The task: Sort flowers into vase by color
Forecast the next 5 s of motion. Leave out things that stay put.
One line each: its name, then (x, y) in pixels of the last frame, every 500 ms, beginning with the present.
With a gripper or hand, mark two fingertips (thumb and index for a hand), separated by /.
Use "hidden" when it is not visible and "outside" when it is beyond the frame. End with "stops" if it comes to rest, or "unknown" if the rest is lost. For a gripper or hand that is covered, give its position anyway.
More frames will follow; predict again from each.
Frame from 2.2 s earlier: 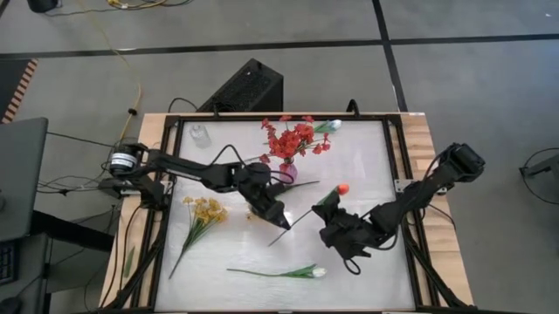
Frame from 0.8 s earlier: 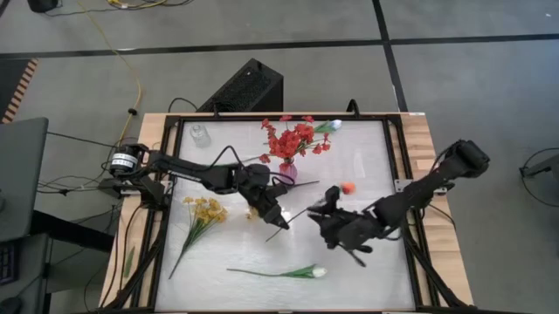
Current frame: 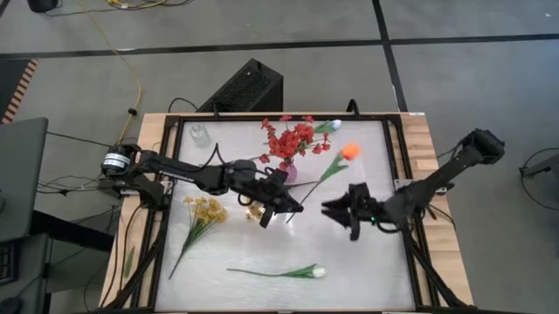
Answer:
orange tulip: (328, 174) (314, 173) (318, 170) (322, 167) (326, 167) (328, 163) (329, 155) (331, 147) (330, 145) (323, 147) (312, 154)
robot's left gripper: (302, 209)/(302, 209) (303, 205)/(303, 205) (302, 203)/(302, 203) (302, 201)/(302, 201) (301, 200)/(301, 200) (292, 193)/(291, 197) (268, 177)/(269, 184) (270, 159)/(273, 169) (282, 157)/(285, 168) (289, 157)/(292, 168) (288, 162)/(289, 166)
robot's right gripper: (321, 212)/(322, 205) (303, 194)/(302, 187) (306, 203)/(305, 195) (305, 190)/(305, 182) (305, 184)/(305, 180) (309, 178)/(309, 178) (315, 151)/(315, 151) (313, 149)/(313, 149) (313, 146)/(313, 146) (307, 149)/(307, 149) (294, 154)/(294, 154)

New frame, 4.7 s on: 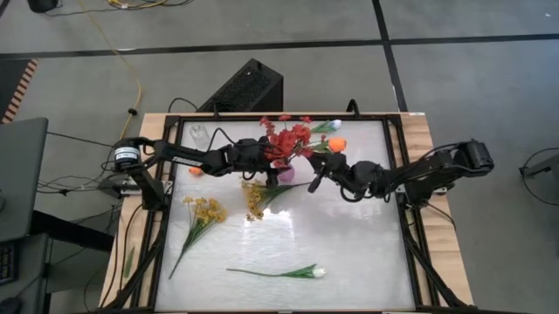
orange tulip: (318, 149) (307, 158) (311, 156) (311, 155) (307, 155) (307, 151) (307, 148) (300, 152) (294, 154) (290, 155) (289, 157)
robot's right gripper: (302, 150)/(303, 150) (291, 158)/(291, 158) (301, 151)/(301, 151) (301, 154)/(301, 154) (298, 159)/(298, 159) (301, 152)/(301, 152) (302, 151)/(302, 150) (295, 160)/(295, 159) (288, 159)/(288, 159) (293, 162)/(296, 157) (307, 173)/(313, 161)

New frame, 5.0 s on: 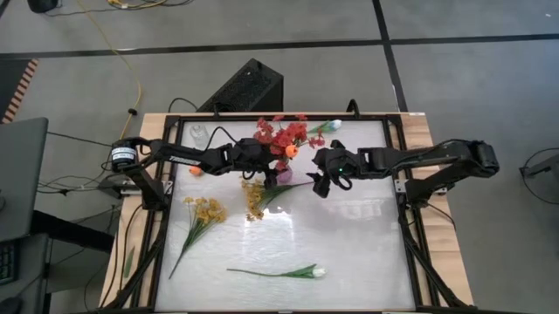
orange tulip: (224, 166) (224, 166) (224, 166) (224, 166) (218, 164) (217, 153) (222, 145) (229, 155) (242, 170) (242, 171) (242, 175)
human hand: outside outside outside outside outside outside outside (93, 7)/(86, 12) (136, 9)/(129, 12) outside outside
robot's left gripper: (285, 159)/(288, 170) (261, 162)/(262, 176) (232, 157)/(233, 170) (230, 156)/(233, 166) (223, 163)/(223, 163) (220, 158)/(220, 158) (222, 133)/(222, 133) (240, 152)/(240, 152) (246, 162)/(246, 162) stops
robot's right gripper: (307, 173)/(313, 161) (309, 174)/(315, 161) (308, 174)/(315, 162) (306, 182)/(312, 170) (305, 183)/(311, 170) (301, 188)/(305, 174) (289, 189)/(290, 171) (276, 164)/(281, 147) (253, 154)/(253, 143) (252, 148)/(252, 142) (253, 148)/(253, 148)

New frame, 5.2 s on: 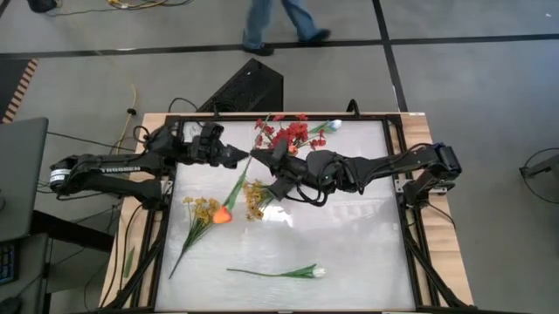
orange tulip: (241, 178) (240, 167) (237, 146) (238, 141) (239, 140) (239, 140) (241, 139) (237, 136) (224, 133) (242, 139) (257, 138)
human hand: outside outside outside (428, 7)/(420, 13) (464, 27)/(455, 34) (483, 74)/(474, 81) outside outside outside outside outside
robot's left gripper: (246, 150)/(241, 149) (221, 133)/(213, 143) (240, 146)/(234, 157) (247, 141)/(244, 152) (252, 144)/(250, 154) (261, 148)/(259, 159) (260, 152)/(259, 155) (260, 154)/(260, 154) (243, 145)/(243, 145) (259, 156)/(259, 156) (270, 146)/(270, 146)
robot's right gripper: (252, 152)/(252, 152) (252, 154)/(252, 154) (253, 157)/(253, 156) (255, 158)/(255, 157) (256, 155)/(256, 154) (258, 157)/(258, 156) (257, 157)/(257, 157) (257, 159)/(258, 154) (261, 165)/(264, 149) (306, 211)/(303, 196) (298, 200)/(301, 188)

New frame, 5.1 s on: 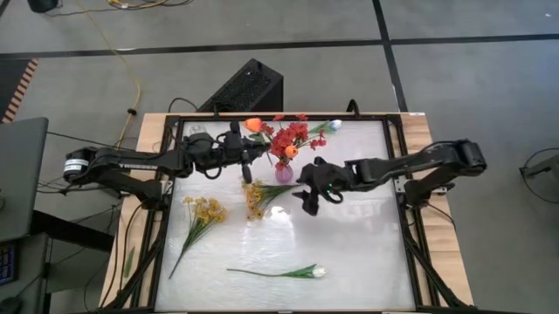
robot's left gripper: (270, 143)/(270, 143) (271, 137)/(271, 137) (273, 135)/(273, 135) (273, 135)/(273, 135) (273, 136)/(273, 136) (276, 137)/(276, 137) (276, 135)/(276, 135) (278, 138)/(278, 138) (280, 150)/(280, 150) stops
robot's right gripper: (293, 195)/(297, 183) (288, 175)/(294, 164) (285, 167)/(291, 156) stops

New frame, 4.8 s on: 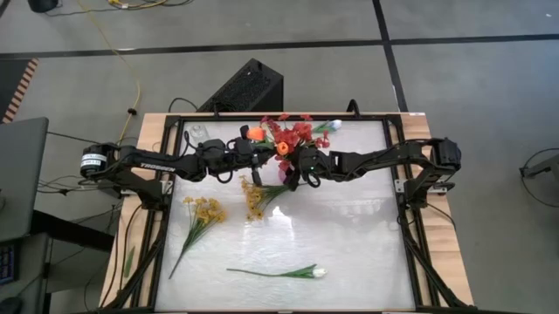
orange tulip: (283, 155) (285, 154) (287, 154) (288, 153) (290, 151) (291, 149) (292, 149) (290, 151) (288, 153) (286, 150) (287, 147)
orange tulip: (267, 146) (264, 147) (261, 148) (259, 149) (260, 148) (266, 152) (266, 153) (266, 157) (266, 161) stops
robot's left gripper: (280, 151)/(280, 151) (279, 151)/(279, 151) (279, 151)/(279, 151) (280, 153)/(280, 153) (280, 152)/(280, 152) (283, 155)/(283, 155) (283, 153)/(283, 153) (283, 158)/(283, 158) (283, 160)/(283, 160) stops

